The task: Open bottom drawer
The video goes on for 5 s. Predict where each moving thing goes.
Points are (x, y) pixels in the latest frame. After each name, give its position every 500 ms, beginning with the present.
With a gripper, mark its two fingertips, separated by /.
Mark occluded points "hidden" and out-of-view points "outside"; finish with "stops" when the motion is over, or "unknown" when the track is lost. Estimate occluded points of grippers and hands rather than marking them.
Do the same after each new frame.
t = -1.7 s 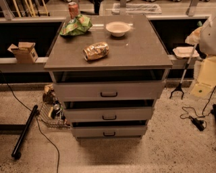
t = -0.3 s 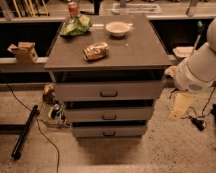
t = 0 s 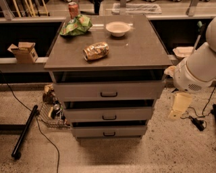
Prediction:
robot gripper with yellow fingers: (165, 72)/(172, 119) (158, 82)/(165, 126) (148, 93)/(155, 134) (138, 104)/(145, 141) (132, 112)/(137, 146) (132, 113)/(136, 147) (134, 118)/(139, 150) (137, 125)/(141, 155) (135, 131)/(137, 159) (133, 134)/(135, 161) (130, 132)/(132, 159)

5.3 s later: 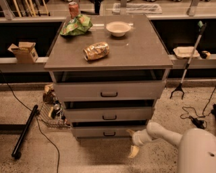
robot gripper with yellow fingers: (127, 130)/(130, 157) (123, 127)/(128, 153) (120, 123)/(125, 150) (118, 122)/(123, 147) (119, 122)/(123, 145) (120, 122)/(122, 144) (121, 127)/(122, 140) (121, 132)/(122, 140) (121, 132)/(122, 140) (121, 131)/(121, 141) (120, 130)/(121, 141)

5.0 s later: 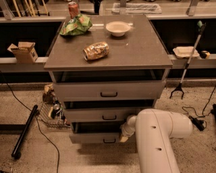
gray drawer with black handle: (109, 133) (109, 133) (109, 133) (109, 133) (109, 133) (109, 134) (109, 135) (109, 139) (109, 141) stops
robot gripper with yellow fingers: (120, 130)/(121, 141) (121, 129)/(122, 144) (122, 127)/(123, 147) (123, 127)/(125, 151) (125, 130)/(126, 154) (126, 134)/(126, 155) (126, 139)/(126, 150) (127, 145)/(126, 152) (127, 148)/(127, 155) (127, 148)/(127, 156) (128, 149)/(128, 157)

